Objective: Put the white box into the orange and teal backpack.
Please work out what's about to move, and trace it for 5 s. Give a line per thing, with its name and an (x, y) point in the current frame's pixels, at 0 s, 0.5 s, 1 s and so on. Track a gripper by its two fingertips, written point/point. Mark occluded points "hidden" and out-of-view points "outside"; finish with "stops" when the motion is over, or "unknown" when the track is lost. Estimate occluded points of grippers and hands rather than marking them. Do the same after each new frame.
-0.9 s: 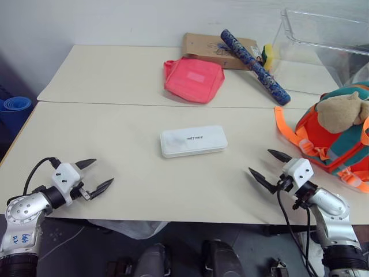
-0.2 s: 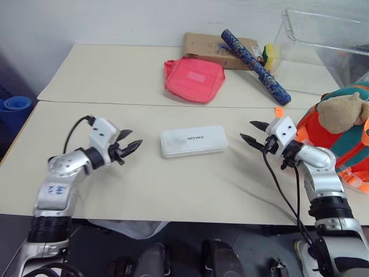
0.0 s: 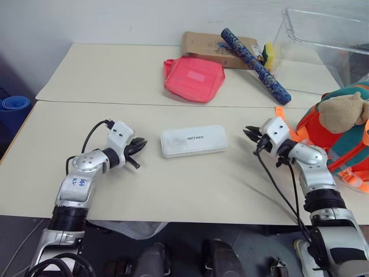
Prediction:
white box: (194, 141) (195, 143) (199, 161) (203, 165) (204, 165) (204, 163) (205, 169) (209, 172) (198, 167) (187, 156) (198, 128)
orange and teal backpack: (341, 133) (342, 134) (343, 134) (345, 137) (347, 138) (348, 139) (349, 140) (347, 137) (336, 129) (314, 131) (303, 141)
tan plush keychain: (343, 113) (345, 113) (345, 114) (349, 116) (350, 117) (352, 119) (353, 120) (350, 117) (317, 105) (273, 111) (269, 133)
left gripper: (145, 138)/(148, 141) (159, 138)/(160, 140) (161, 156)/(162, 158) (162, 163)/(163, 163) (178, 158)/(182, 154) (190, 162)/(193, 158) (190, 171)/(192, 172) (191, 175)/(193, 178) (182, 171)/(184, 174) (173, 161)/(175, 164) (182, 136)/(184, 138)
right gripper: (245, 127)/(243, 130) (231, 137)/(230, 139) (236, 162)/(235, 164) (244, 163)/(243, 165) (239, 162)/(238, 164) (238, 165)/(237, 167) (321, 182)/(297, 187) (353, 162)/(331, 168) (307, 133)/(298, 138) (263, 139)/(257, 144) (271, 166)/(266, 171)

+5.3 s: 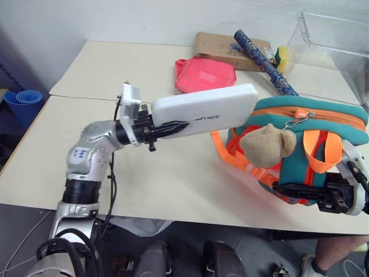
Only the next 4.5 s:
white box: (205, 111) (223, 107) (240, 120) (273, 129) hidden hidden hidden hidden hidden hidden
orange and teal backpack: (296, 147) (302, 147) (306, 152) (308, 152) (304, 145) (300, 137) (300, 136) (295, 139) (298, 137) (300, 134)
tan plush keychain: (267, 145) (268, 145) (278, 154) (290, 161) (281, 148) (271, 129) (268, 120) (220, 126) (216, 134) (219, 134)
left gripper: (187, 121)/(190, 123) (203, 116)/(205, 118) (219, 124)/(221, 128) (281, 125)/(276, 138) (275, 113)/(267, 141) (229, 107)/(227, 134) (257, 111)/(261, 132) (215, 121)/(217, 130) (187, 127)/(192, 145) (156, 138)/(163, 162)
right gripper: (276, 182)/(272, 187) (273, 183)/(269, 188) (275, 187)/(271, 192) (280, 182)/(275, 187) (272, 171)/(268, 176) (267, 161)/(262, 165) (266, 160)/(261, 165) (276, 163)/(272, 167) (299, 161)/(279, 170) (323, 165)/(296, 184)

